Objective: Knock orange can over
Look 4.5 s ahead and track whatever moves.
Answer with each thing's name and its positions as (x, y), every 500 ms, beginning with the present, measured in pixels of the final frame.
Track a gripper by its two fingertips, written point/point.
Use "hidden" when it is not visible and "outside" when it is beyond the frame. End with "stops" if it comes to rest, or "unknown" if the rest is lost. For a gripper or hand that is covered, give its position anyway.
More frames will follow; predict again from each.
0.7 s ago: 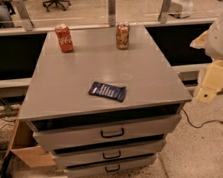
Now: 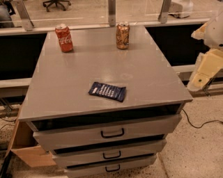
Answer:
orange can: (123, 35) (123, 35) (123, 35) (123, 35) (123, 35) (123, 35) (121, 35) (110, 44) (105, 48) (104, 49)
robot gripper: (190, 88)/(192, 36) (172, 69)/(180, 26) (155, 50)/(168, 15) (141, 46)/(156, 19) (129, 46)/(145, 26) (121, 46)/(136, 27) (113, 46)/(127, 27) (108, 45)/(117, 27) (111, 44)/(117, 26) (122, 40)/(129, 19)

